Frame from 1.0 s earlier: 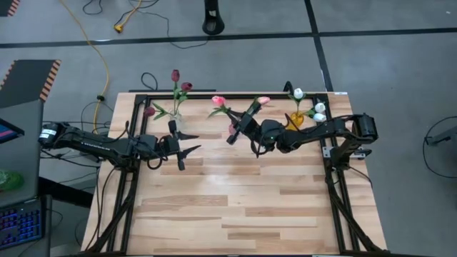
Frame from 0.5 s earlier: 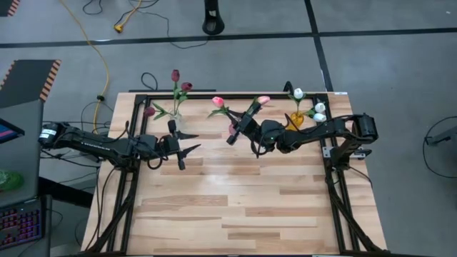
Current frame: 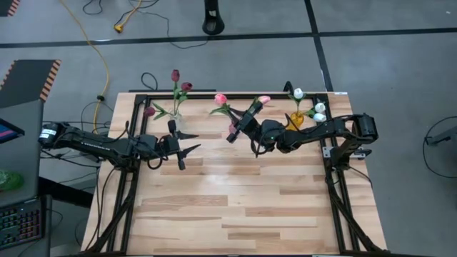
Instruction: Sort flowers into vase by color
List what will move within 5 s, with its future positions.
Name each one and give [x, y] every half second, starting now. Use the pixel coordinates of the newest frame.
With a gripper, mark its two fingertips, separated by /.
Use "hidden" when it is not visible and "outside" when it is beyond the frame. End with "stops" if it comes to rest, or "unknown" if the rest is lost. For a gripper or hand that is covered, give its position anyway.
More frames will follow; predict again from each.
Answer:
robot's left gripper: [199, 137]/[201, 144] [199, 137]/[201, 144] [199, 137]/[201, 144] [199, 137]/[201, 144] [192, 132]/[194, 139] [179, 132]/[179, 133] [179, 136]/[179, 136] [179, 135]/[179, 135] stops
robot's right gripper: [227, 110]/[229, 108] [226, 111]/[230, 106] [224, 118]/[229, 112] [234, 120]/[239, 114] [253, 132]/[253, 131] [269, 142]/[269, 142] [270, 149]/[270, 149] [276, 146]/[276, 146] [280, 142]/[280, 142] stops

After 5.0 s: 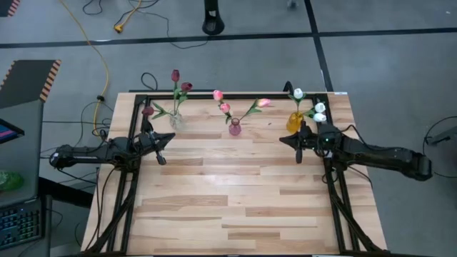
robot's left gripper: [175, 135]/[175, 135] [175, 135]/[175, 135] [175, 135]/[175, 135] [175, 135]/[175, 135] [175, 135]/[175, 135] [176, 138]/[176, 138] [178, 149]/[178, 149] stops

